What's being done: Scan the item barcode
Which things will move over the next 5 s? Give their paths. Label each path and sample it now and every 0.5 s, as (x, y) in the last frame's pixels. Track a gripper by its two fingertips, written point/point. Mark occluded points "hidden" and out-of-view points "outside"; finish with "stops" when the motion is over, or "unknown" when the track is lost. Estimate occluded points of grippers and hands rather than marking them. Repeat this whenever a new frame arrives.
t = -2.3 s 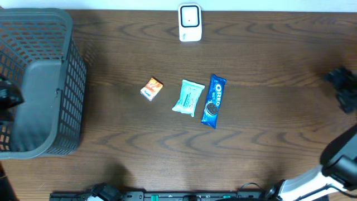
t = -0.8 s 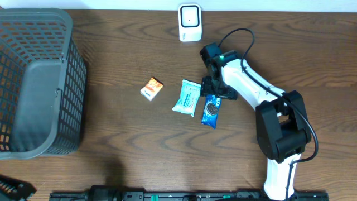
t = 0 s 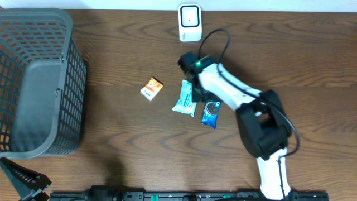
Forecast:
blue Oreo pack: (214, 101) (216, 102) (199, 103) (193, 96) (191, 88) (193, 63) (194, 27) hidden hidden (187, 18) (243, 27)
light teal wipes packet: (189, 98) (186, 98) (180, 100) (175, 103) stops
grey plastic basket: (40, 83) (40, 83) (40, 83) (40, 83) (40, 83) (40, 82) (38, 78) (34, 72) stops
robot's left gripper: outside/(3, 156) outside/(2, 156) outside/(2, 156) outside/(15, 151) outside/(36, 148) (15, 143)/(56, 123) (47, 119)/(80, 105) (71, 115)/(101, 106) (89, 113)/(120, 113) (94, 112)/(125, 115) (104, 111)/(134, 118)
robot's right gripper: (202, 100)/(220, 99) (221, 103)/(221, 103) (195, 107)/(195, 107) (188, 91)/(188, 91) (188, 93)/(188, 93) (190, 59)/(190, 59) (184, 10)/(184, 10) (184, 8)/(184, 8) (185, 9)/(185, 9) (188, 12)/(188, 12) (250, 7)/(250, 7)

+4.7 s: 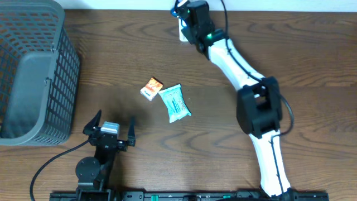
blue Oreo pack: (187, 18) (280, 32) (323, 69) (337, 85) stops
robot's right gripper: (196, 20)/(196, 20) (294, 22)/(294, 22) (356, 58)/(356, 58) (337, 69)/outside (282, 44)/(304, 58) (190, 68)/(216, 66) (164, 95)/(183, 82) (164, 108)/(180, 96) (164, 110)/(176, 102) (176, 104)/(177, 104) (168, 109)/(168, 109)

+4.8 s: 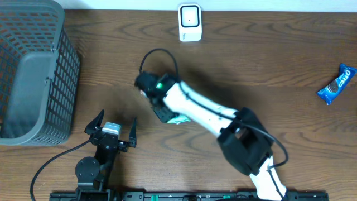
light teal wipes packet: (175, 106) (179, 95) (183, 106) (184, 107) (184, 109) (189, 66) (203, 35) hidden (202, 14) (212, 32) hidden
robot's right gripper: (172, 112)/(172, 112) (178, 97)/(178, 97) (183, 109)/(183, 109) (184, 116)/(184, 116) (185, 112)/(185, 112) (190, 64)/(191, 63) (203, 24)/(204, 24) (201, 22)/(202, 21) (199, 17)/(200, 16) (213, 36)/(213, 35) (281, 48)/(282, 47)

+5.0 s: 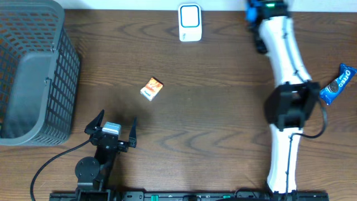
light teal wipes packet: hidden (311, 83) (317, 85) stops
small orange and white packet: (151, 89) (151, 89) (151, 89) (151, 89) (151, 89) (151, 89) (151, 89) hidden hidden hidden (170, 96)
robot's right gripper: (281, 48)/(282, 47) (311, 79)/(314, 80) (315, 70)/(339, 83) (246, 27)/(273, 30) (161, 79)/(175, 61) (140, 97)/(150, 75) (140, 91)/(154, 70) (142, 98)/(157, 79) (145, 97)/(158, 84) (158, 97)/(169, 89) (160, 98)/(176, 88)

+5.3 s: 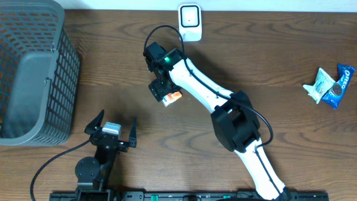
small orange and white packet: (171, 97) (171, 97) (181, 99) (191, 100) (185, 104) (179, 79) hidden (185, 6) (186, 11) hidden hidden
robot's right gripper: (158, 96)/(175, 87) (165, 100)/(176, 94) (173, 104)/(185, 100) (187, 103)/(199, 101) (176, 107)/(188, 107) (171, 93)/(181, 92) (173, 24)/(185, 21) (177, 4)/(192, 1) (185, 13)/(199, 10) (190, 27)/(203, 24) (255, 45)/(268, 44)

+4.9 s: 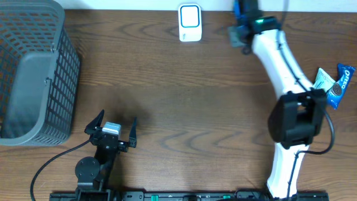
blue Oreo pack: (339, 86) (339, 86) (344, 90) stops
light teal wipes packet: (320, 85) (320, 85) (328, 90) stops
small orange and white packet: hidden (298, 65) (310, 77) stops
robot's right gripper: (241, 39)/(254, 37) (297, 63)/(308, 65) (298, 65)/(322, 73) (301, 18)/(332, 26) (334, 29)/outside (330, 101)/outside (313, 149)/outside outside outside outside (258, 123)/(301, 109)

